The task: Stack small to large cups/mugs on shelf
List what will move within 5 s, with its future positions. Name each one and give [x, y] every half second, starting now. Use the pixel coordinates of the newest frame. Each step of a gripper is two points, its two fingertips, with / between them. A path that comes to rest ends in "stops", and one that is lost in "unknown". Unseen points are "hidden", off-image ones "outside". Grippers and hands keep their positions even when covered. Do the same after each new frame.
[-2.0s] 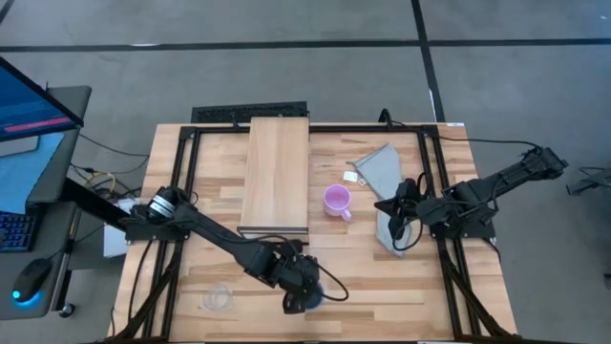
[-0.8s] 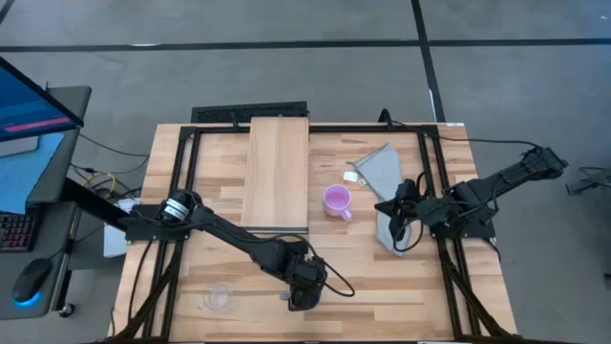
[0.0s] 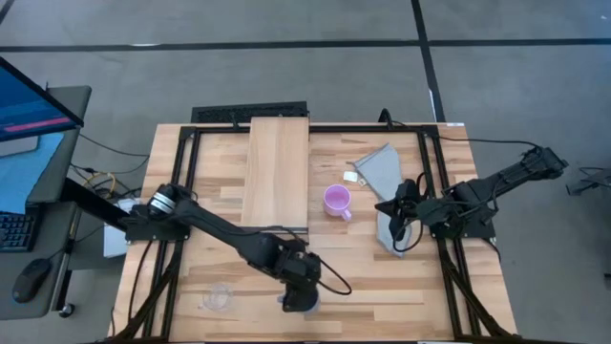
blue-gray mug: [303, 299] [307, 265] [294, 208] [279, 163] [272, 135] stops
robot's left gripper: [306, 282]/[306, 283] [302, 245]/[302, 246] [290, 192]/[290, 193] [269, 141]/[269, 142] [266, 123]/[266, 124] [266, 129]/[267, 129] [267, 126]/[270, 131] [267, 126]/[273, 135] [266, 109]/[272, 121] [278, 104]/[281, 117] [270, 116]/[272, 131]
robot's right gripper: [375, 208]/[375, 207] [375, 207]/[375, 207] [374, 202]/[375, 201] [375, 199]/[375, 199] [375, 199]/[375, 198] [375, 193]/[375, 192] stops

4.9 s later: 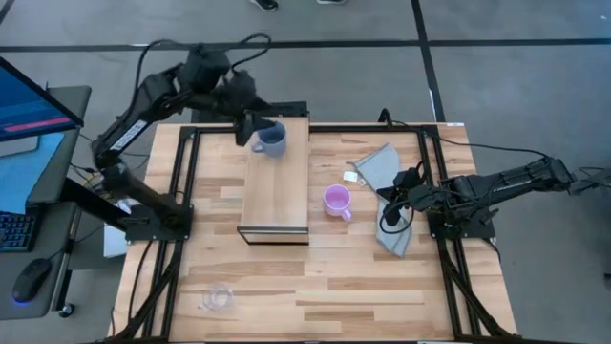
robot's left gripper: [272, 111]/[275, 126] [255, 138]/[257, 153] [250, 157]/[249, 173] [250, 170]/[249, 185] [239, 177]/[238, 192] [244, 184]/[241, 199] [243, 185]/[241, 200] stops
robot's right gripper: [376, 192]/[377, 191] [373, 191]/[373, 190] [371, 190]/[372, 189] [370, 191]/[371, 189] [369, 191]/[372, 187] [366, 193]/[373, 183] [366, 195]/[373, 184] [363, 192]/[370, 182] [347, 189]/[357, 180] [340, 192]/[351, 183] [338, 200]/[347, 191]

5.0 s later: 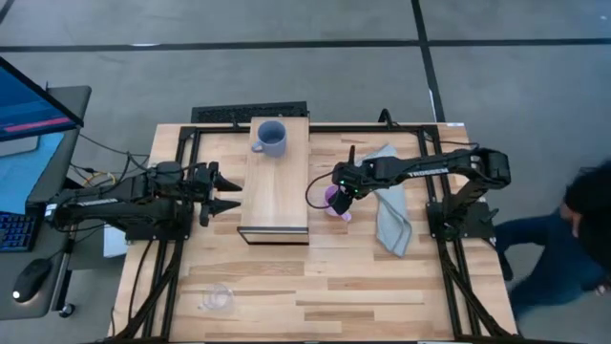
light purple mug: [337, 202] [335, 205] [340, 208] [341, 197] [341, 184] [328, 180] [317, 180] [306, 182] [296, 184] stops
robot's right gripper: [337, 200]/[347, 191] [339, 195]/[340, 194] [344, 197]/[345, 197] [343, 186]/[343, 185] [345, 172]/[345, 172] [335, 165]/[336, 164] [312, 165]/[312, 165] [299, 164]/[299, 163] [294, 170]/[294, 169] stops

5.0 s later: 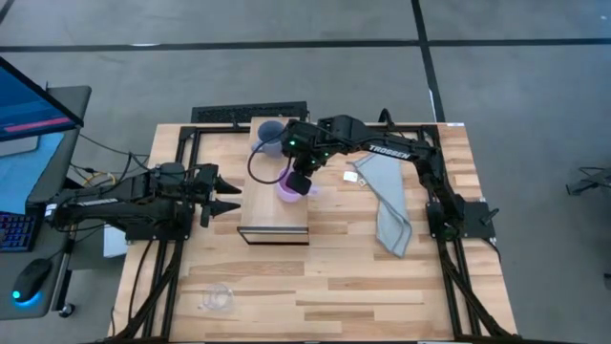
robot's right gripper: [295, 171]/[295, 170] [295, 170]/[295, 170] [292, 175]/[293, 173] [291, 176]/[292, 173] [290, 178]/[293, 172] [287, 179]/[290, 170] [281, 178]/[285, 168] [273, 177]/[277, 167] [275, 169]/[277, 162] [309, 175]/[309, 174] [308, 184]/[308, 184]

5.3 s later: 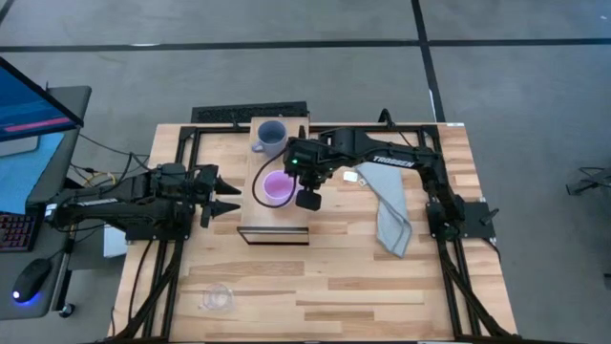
robot's left gripper: [241, 193]/[240, 206] [241, 193]/[240, 206] [241, 193]/[240, 206] [241, 192]/[241, 205] [241, 192]/[241, 205] [241, 192]/[241, 205] [242, 188]/[240, 201] [232, 184]/[229, 198] [226, 184]/[223, 198] [227, 183]/[224, 197] [227, 179]/[225, 193]
robot's right gripper: [301, 184]/[301, 184] [302, 184]/[302, 184] [306, 179]/[306, 179] [308, 184]/[308, 184] [306, 187]/[306, 187] [298, 187]/[298, 187] [299, 185]/[299, 185] [325, 181]/[325, 181] [341, 187]/[341, 187] [352, 197]/[352, 197] [351, 182]/[351, 182]

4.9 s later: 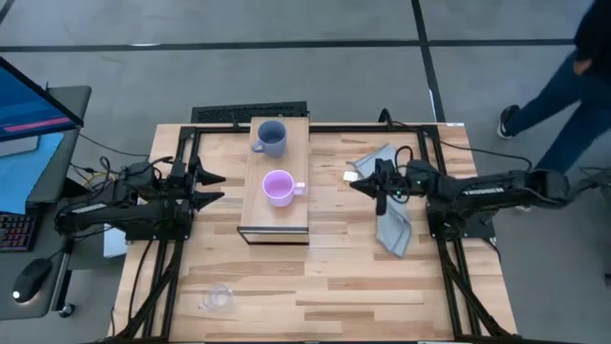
robot's left gripper: [227, 179]/[225, 193] [227, 179]/[225, 193] [227, 181]/[226, 194] [227, 181]/[226, 194] [227, 181]/[226, 195] [226, 177]/[225, 191] [225, 175]/[224, 190] [224, 204]/[216, 216] [224, 191]/[220, 202] [245, 196]/[243, 204] [259, 206]/[258, 207]
robot's right gripper: [350, 186]/[350, 186] [352, 178]/[352, 178] [355, 182]/[355, 182] [363, 188]/[363, 188] [368, 187]/[368, 187] [368, 186]/[369, 186] [367, 183]/[367, 183] [368, 178]/[368, 178] stops

